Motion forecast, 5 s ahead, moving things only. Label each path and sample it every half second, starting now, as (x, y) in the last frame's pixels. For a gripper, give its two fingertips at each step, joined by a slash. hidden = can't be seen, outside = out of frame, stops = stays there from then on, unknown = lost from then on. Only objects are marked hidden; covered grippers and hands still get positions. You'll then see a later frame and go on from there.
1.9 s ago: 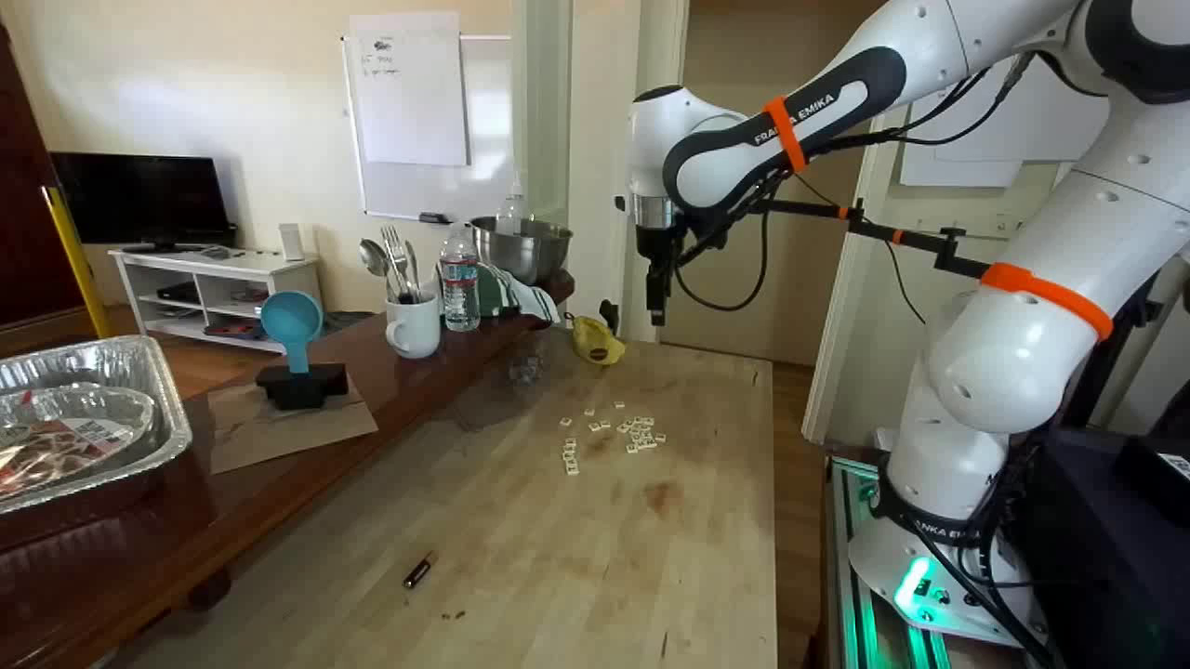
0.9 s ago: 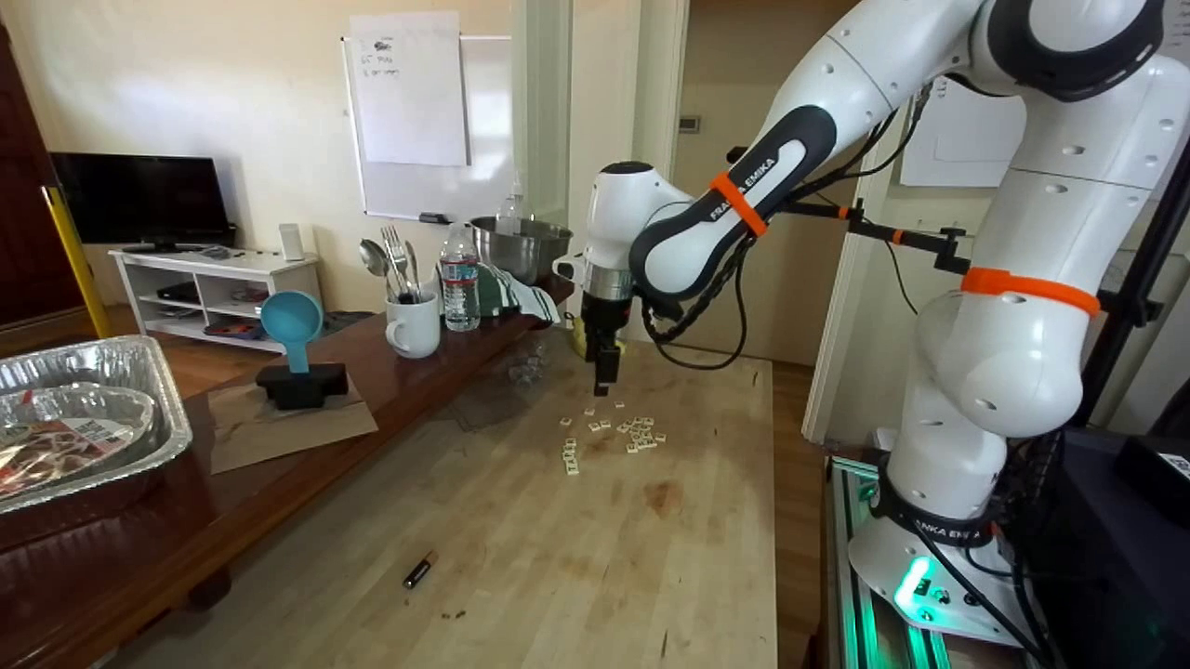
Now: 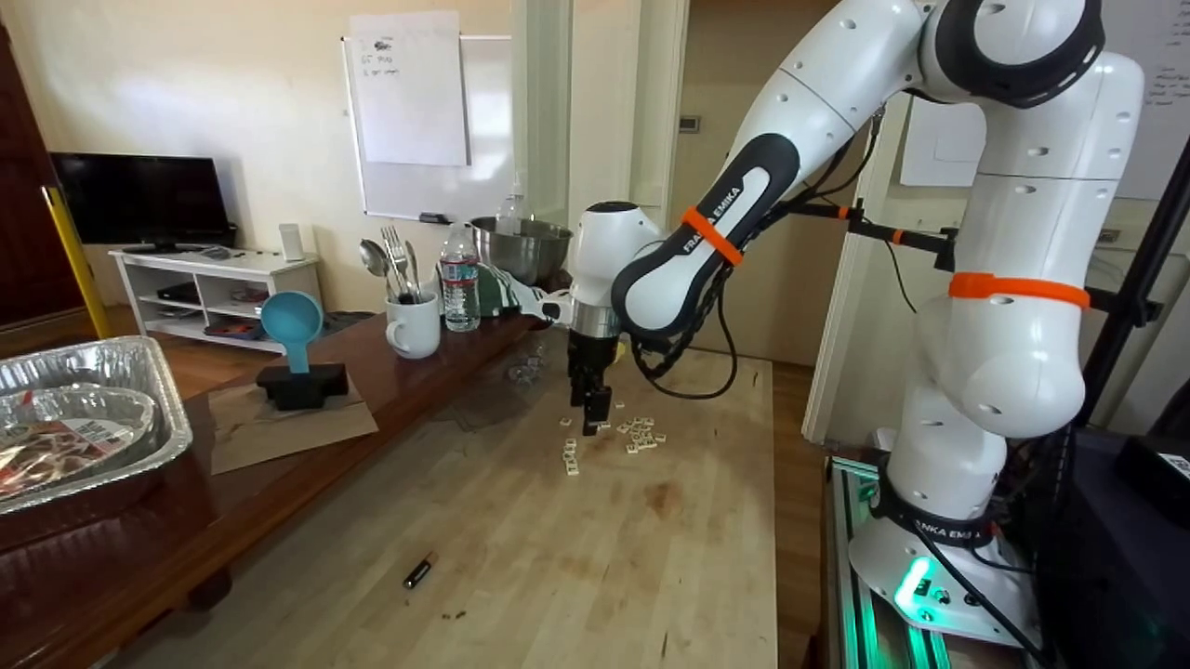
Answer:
cream letter tile: (573, 470) (573, 470) (573, 470) (571, 470) (572, 470) (577, 467) (593, 461) (614, 450) stops
gripper: (576, 405)/(589, 432) (571, 438)/(574, 448) (568, 459)/(568, 459) (563, 465)/(563, 465) (563, 465)/(563, 465) (568, 461)/(568, 462) (582, 456)/(582, 456) (615, 442)/(615, 442) (603, 443)/(603, 443) (582, 448)/(582, 449) (571, 458)/(571, 458)

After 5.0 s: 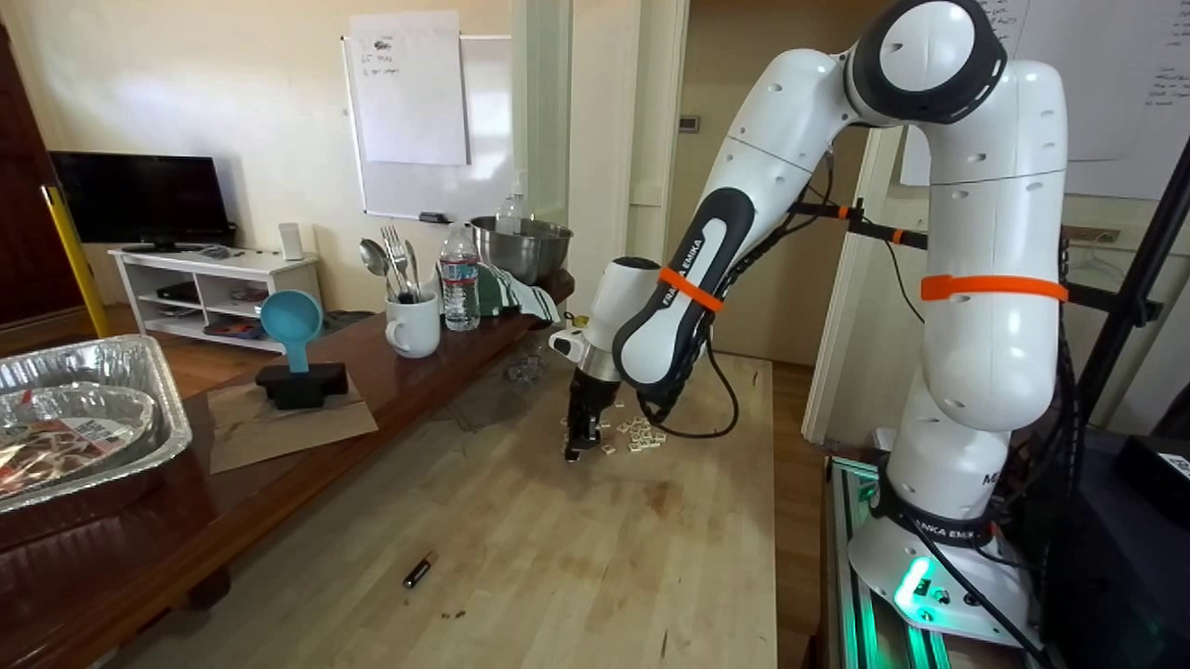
gripper: (571, 458)/(571, 458) (574, 454)/(575, 454) (587, 450)/(587, 451) (571, 441)/(571, 441) (561, 442)/(561, 442) (557, 446)/(557, 446) (549, 456)/(549, 456) (558, 463)/(558, 463) (571, 450)/(571, 450) (591, 428)/(591, 428) (584, 438)/(584, 439)

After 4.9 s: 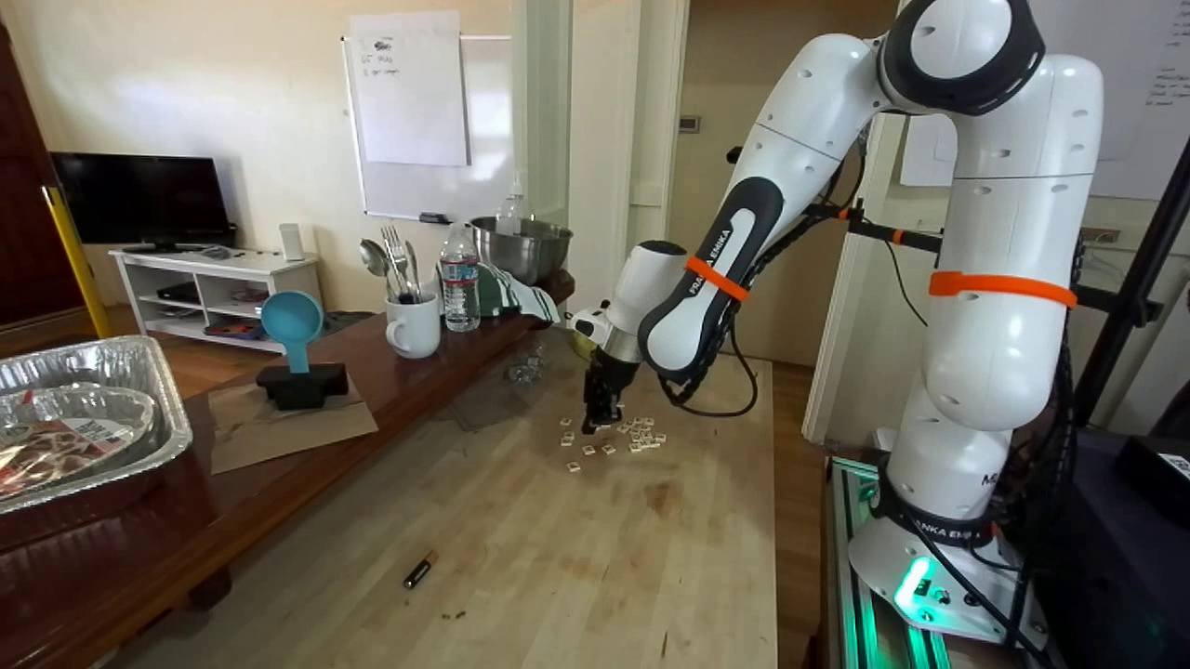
gripper: (587, 431)/(587, 432) (582, 450)/(582, 450) (574, 453)/(574, 453) (561, 459)/(561, 459) (561, 459)/(562, 459) (564, 459)/(565, 460) (566, 461)/(566, 461) (569, 463)/(569, 463) (569, 460)/(569, 461) (573, 445)/(573, 445) (576, 425)/(576, 425)

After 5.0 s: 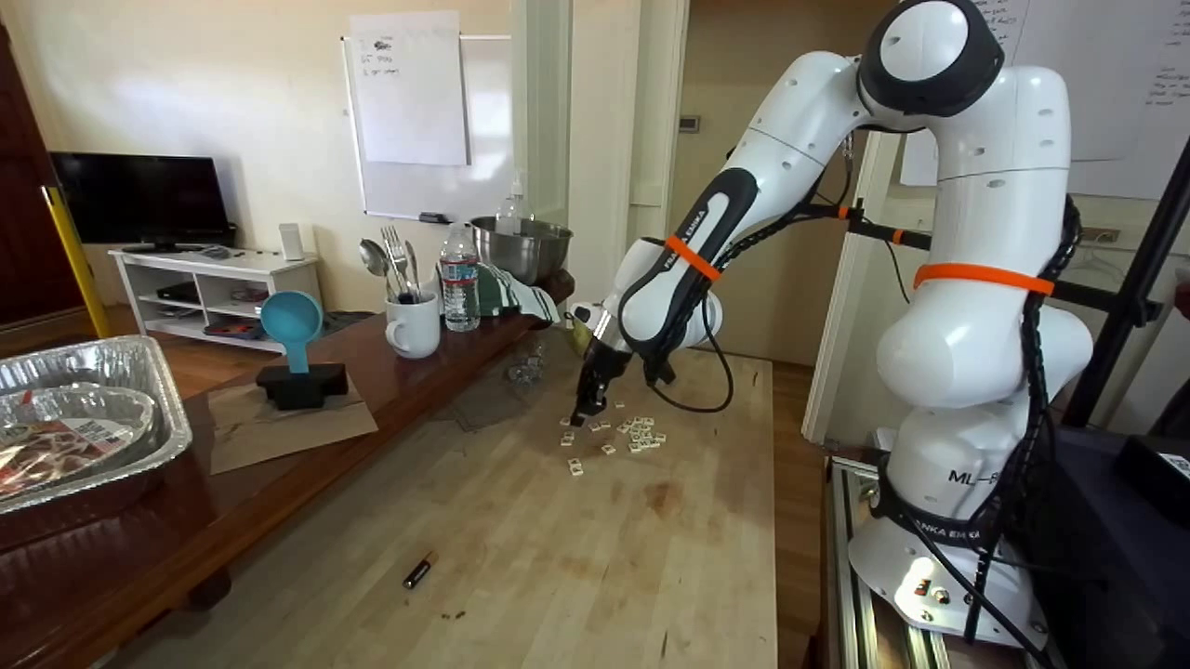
cream letter tile: (567, 435) (567, 435) (567, 435) (567, 435) (574, 439) (579, 445) (575, 451) stops
gripper: (576, 425)/(576, 425) (576, 422)/(576, 422) (568, 428)/(568, 428) (561, 432)/(561, 433) (572, 435)/(572, 436) (576, 442)/(577, 442) (568, 452)/(568, 452) stops

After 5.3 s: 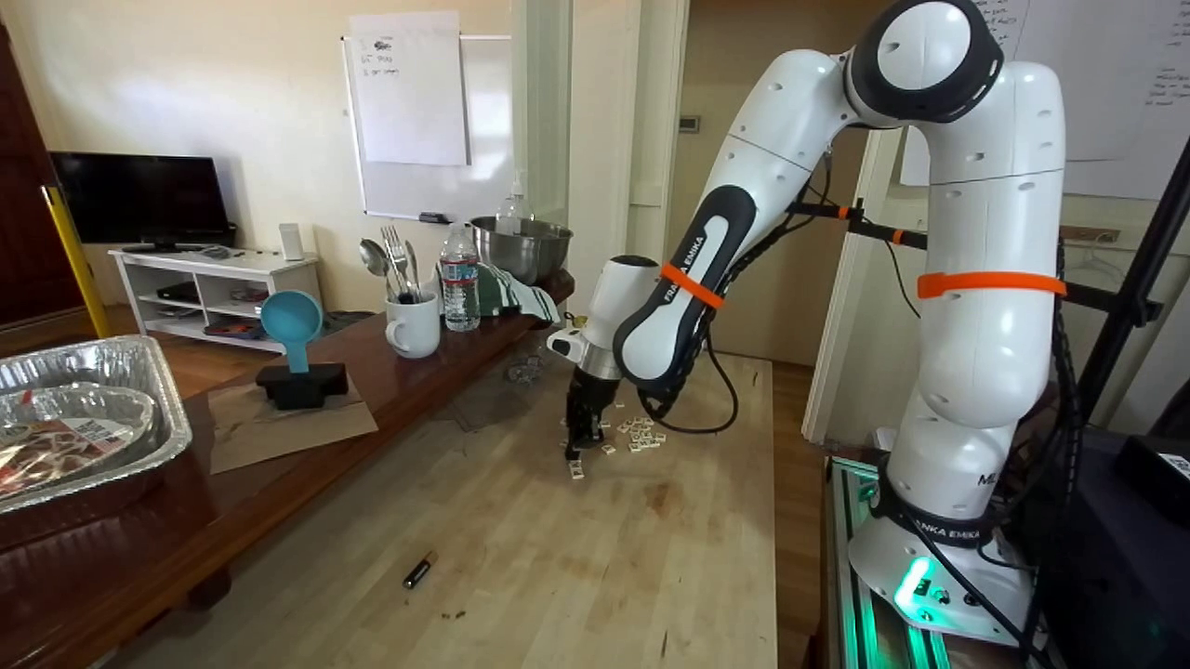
gripper: (571, 457)/(571, 458) (569, 456)/(569, 457) (570, 446)/(570, 446) (588, 445)/(588, 445) (601, 445)/(601, 445) (609, 443)/(609, 443) (611, 443)/(611, 444) (608, 443)/(608, 443) (604, 443)/(604, 444) (595, 442)/(595, 442) (583, 444)/(583, 445)

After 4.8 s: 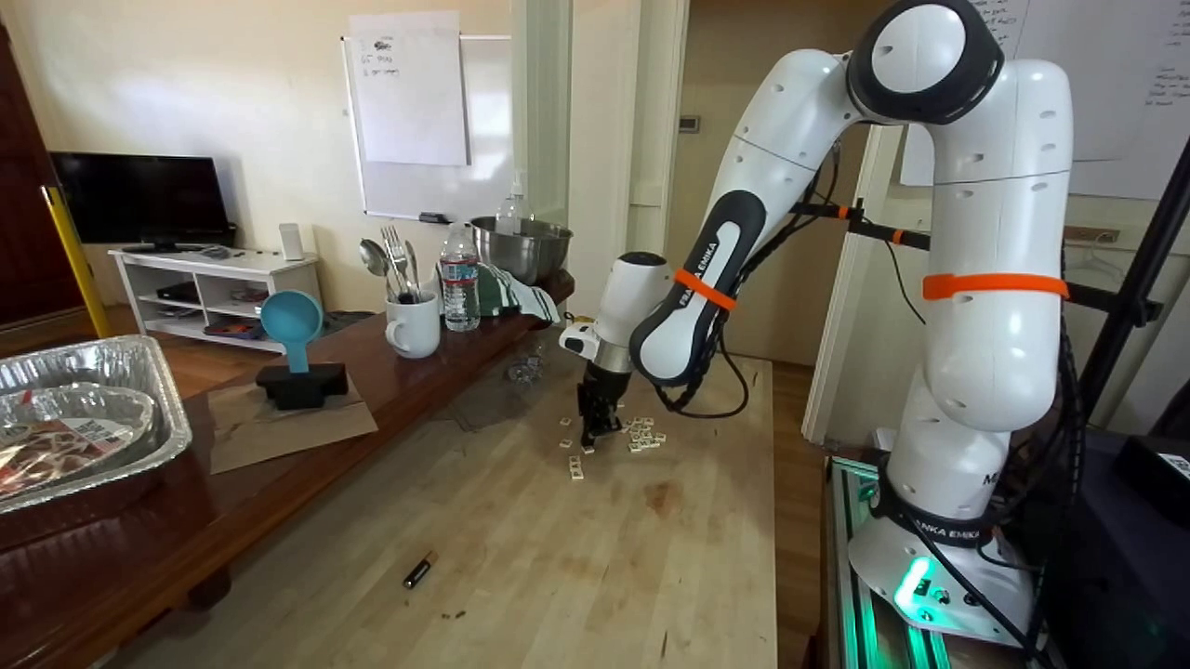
gripper: (586, 444)/(586, 444) (580, 444)/(580, 445) (578, 445)/(578, 445) (575, 447)/(576, 447) (574, 448)/(574, 449) (573, 449)/(573, 449) (570, 449)/(570, 449) (588, 429)/(588, 429) (623, 419)/(624, 419) stops

